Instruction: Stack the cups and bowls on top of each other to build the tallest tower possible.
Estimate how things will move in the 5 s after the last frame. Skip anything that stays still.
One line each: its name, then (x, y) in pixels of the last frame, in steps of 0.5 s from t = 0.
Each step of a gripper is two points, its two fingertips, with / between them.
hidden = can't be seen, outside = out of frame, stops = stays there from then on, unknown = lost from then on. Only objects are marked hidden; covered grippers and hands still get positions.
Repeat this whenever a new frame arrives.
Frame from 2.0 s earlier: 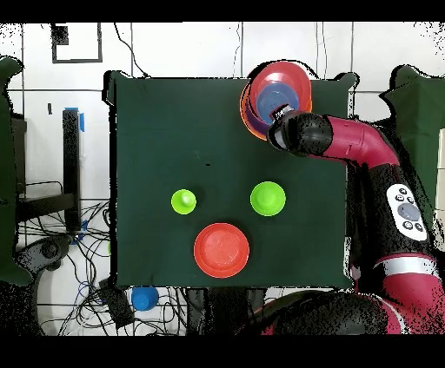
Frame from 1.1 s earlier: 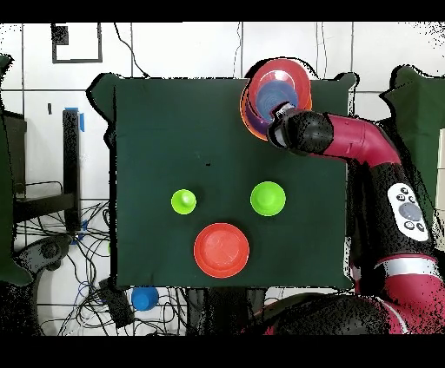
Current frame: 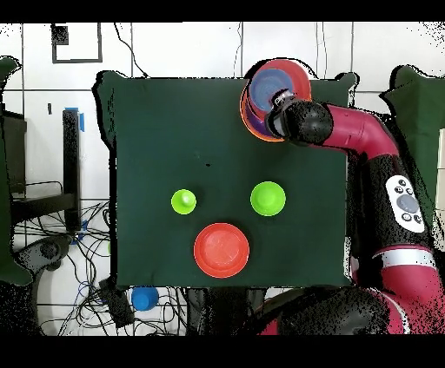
blue bowl: (271, 90) (276, 82) (277, 83) (275, 86) (274, 87) (273, 86) (276, 92) stops
gripper: (283, 104)/(283, 104) (290, 94)/(290, 94) (293, 91)/(293, 92) (287, 85)/(294, 97) (286, 85)/(292, 98) (287, 81)/(294, 94) (291, 76)/(298, 90) (292, 70)/(300, 84) (284, 73)/(293, 87) (277, 77)/(286, 91) (279, 80)/(287, 94)

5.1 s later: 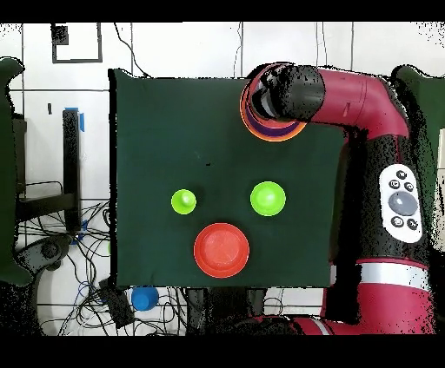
gripper: (279, 81)/(287, 94) (282, 75)/(291, 89) (291, 56)/(299, 71) (296, 49)/(303, 63) stops

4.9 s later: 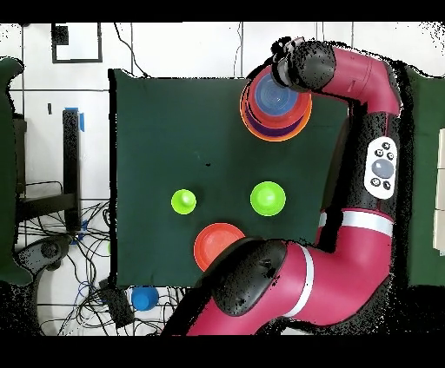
gripper: (295, 50)/(301, 64) (294, 51)/(300, 65) (294, 51)/(300, 65) (293, 51)/(299, 65) (292, 54)/(298, 68) (291, 54)/(298, 68) (294, 55)/(300, 69) (299, 50)/(307, 66) (288, 62)/(296, 78) (258, 98)/(266, 112) (237, 121)/(244, 135)

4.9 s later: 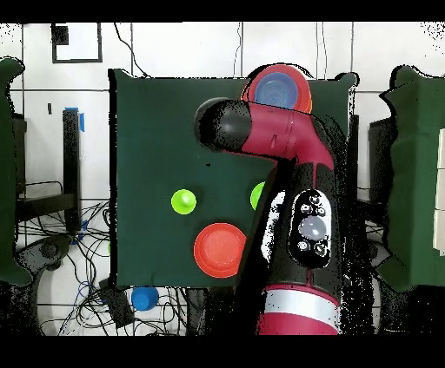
gripper: (239, 117)/(247, 131) (236, 135)/(243, 149) (241, 152)/(246, 166) (234, 174)/(239, 188) (231, 183)/(236, 196) (234, 188)/(238, 201) (234, 193)/(237, 206) (233, 191)/(236, 204) (227, 192)/(230, 205) (222, 203)/(225, 216) (227, 214)/(229, 227)

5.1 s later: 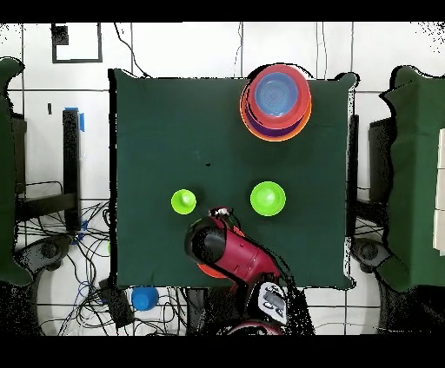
shallow orange-red bowl: (221, 250) (221, 250) (221, 250) (221, 250) (222, 250) (224, 251) (224, 252) (225, 255) (225, 255) (230, 246) (240, 228)
gripper: (228, 213)/(230, 226) (224, 213)/(227, 226) (222, 212)/(225, 225) (228, 216)/(230, 228) (233, 221)/(234, 233) (233, 220)/(235, 232) (232, 220)/(234, 232) (227, 228)/(228, 232) (229, 229)/(229, 231) (234, 227)/(234, 227) (243, 206)/(243, 206)

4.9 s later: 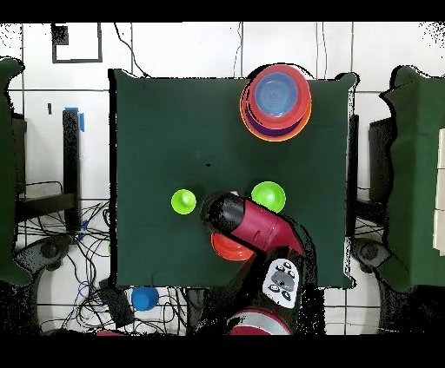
shallow orange-red bowl: (237, 234) (252, 206) (267, 180) (277, 156) (280, 131) (284, 112) (284, 103) (277, 94) (268, 92) (268, 91) (274, 92)
gripper: (242, 208)/(242, 208) (254, 182)/(254, 182) (272, 150)/(272, 150) (276, 124)/(276, 124) (274, 102)/(274, 102) (278, 82)/(278, 82) (279, 72)/(279, 72) (268, 65)/(268, 65) (257, 64)/(257, 64) (261, 65)/(261, 65) (267, 63)/(267, 63)

